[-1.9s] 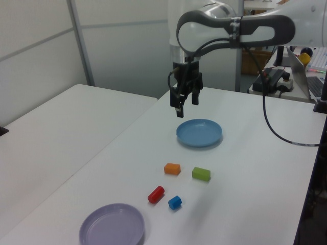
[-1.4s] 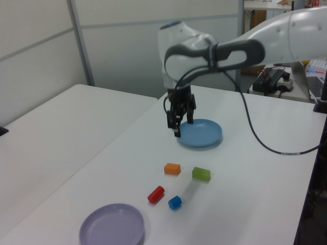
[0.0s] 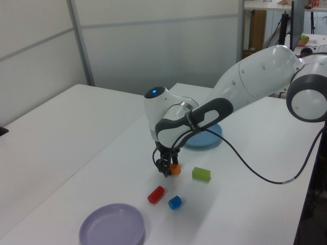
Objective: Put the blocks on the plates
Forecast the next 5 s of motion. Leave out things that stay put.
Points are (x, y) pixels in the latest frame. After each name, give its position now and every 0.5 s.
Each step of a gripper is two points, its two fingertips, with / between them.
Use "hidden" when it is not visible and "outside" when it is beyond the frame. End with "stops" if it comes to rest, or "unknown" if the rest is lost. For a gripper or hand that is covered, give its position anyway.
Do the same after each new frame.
orange block: (173, 169) (177, 166) (193, 126) (202, 130) (200, 132) (199, 132) (199, 132) hidden hidden (199, 132) (199, 132)
green block: (201, 174) (201, 174) (201, 174) (201, 174) (201, 174) (201, 174) (201, 174) (201, 174) (198, 165) (193, 147) (191, 131)
gripper: (176, 163)/(169, 175) (178, 164)/(174, 170) (193, 126)/(188, 130) (204, 129)/(200, 133) (201, 124)/(192, 132) (198, 123)/(185, 134) (200, 152)/(189, 165) (207, 165)/(198, 179) (205, 172)/(201, 178) (195, 133)/(191, 138) (193, 134)/(188, 138)

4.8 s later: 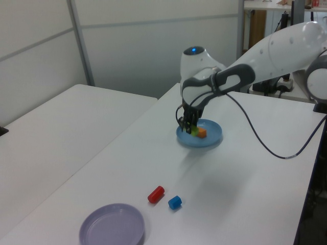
red cylinder: (156, 194) (156, 194) (156, 194) (156, 194) (156, 194) (156, 194) (156, 194) (155, 195) (151, 192) (137, 190) (129, 216)
gripper: (194, 128)/(190, 132) (192, 131)/(187, 135) (195, 124)/(183, 134) (184, 139)/(172, 151) (173, 164)/(161, 179) (168, 177)/(157, 193) (162, 185)/(151, 202) (160, 189)/(148, 204) (158, 189)/(149, 200) (140, 187)/(130, 198) (136, 213)/(125, 227)

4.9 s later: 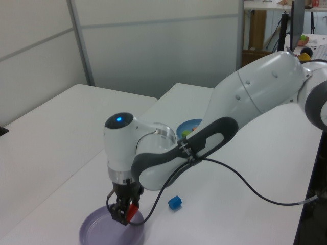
red cylinder: (130, 213) (127, 225) (126, 231) (127, 231) stops
blue block: (175, 203) (175, 203) (175, 203) (175, 203) (175, 203) (175, 203) (175, 203) (174, 204) (166, 197) (139, 191) (122, 218)
gripper: (135, 208)/(124, 222) (132, 216)/(119, 232) (147, 195)/(129, 213) (175, 185)/(159, 203) (178, 188)/(164, 206) (183, 187)/(167, 205) (185, 194)/(168, 211) (179, 200)/(165, 214) (173, 199)/(165, 206) (145, 185)/(137, 191) (122, 219)/(114, 226)

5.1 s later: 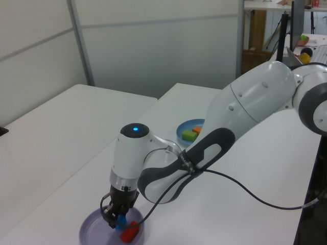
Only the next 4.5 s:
blue block: (120, 223) (103, 225) stops
gripper: (121, 220)/(112, 226) (117, 206)/(97, 219) (142, 172)/(123, 186) (178, 124)/(160, 138) (198, 103)/(183, 117) (201, 89)/(185, 101) (205, 87)/(191, 99) stops

